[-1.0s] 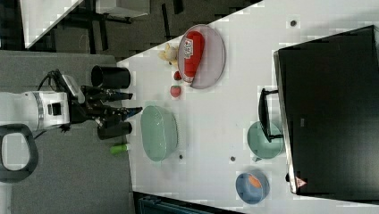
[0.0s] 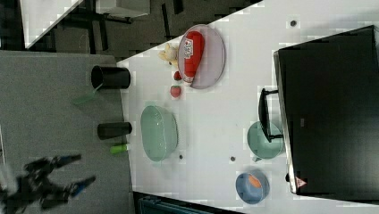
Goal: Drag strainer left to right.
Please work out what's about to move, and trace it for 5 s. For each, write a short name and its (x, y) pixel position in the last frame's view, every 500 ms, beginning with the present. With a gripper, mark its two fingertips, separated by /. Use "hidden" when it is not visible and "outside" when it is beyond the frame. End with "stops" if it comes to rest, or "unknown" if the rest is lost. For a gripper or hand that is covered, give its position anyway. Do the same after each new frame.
green oval strainer: (159, 133) (159, 133) (159, 133) (159, 133) (161, 134) (163, 134) (171, 134) (181, 132) (192, 129) (203, 127) (214, 126)
black robot gripper: (81, 157)/(95, 177) (118, 147)/(127, 164) (142, 139)/(147, 157) (160, 132)/(163, 152) (164, 126)/(167, 147) (165, 120)/(170, 143) (180, 120)/(183, 144) (191, 119)/(193, 144) (201, 116)/(202, 142) (213, 113)/(213, 141) (225, 111)/(226, 140)

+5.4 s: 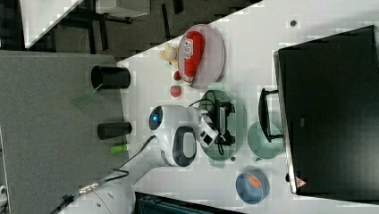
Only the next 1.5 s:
black robot gripper: (235, 110)/(235, 140) (240, 110)/(242, 137) (206, 114)/(211, 141) (179, 117)/(185, 144)

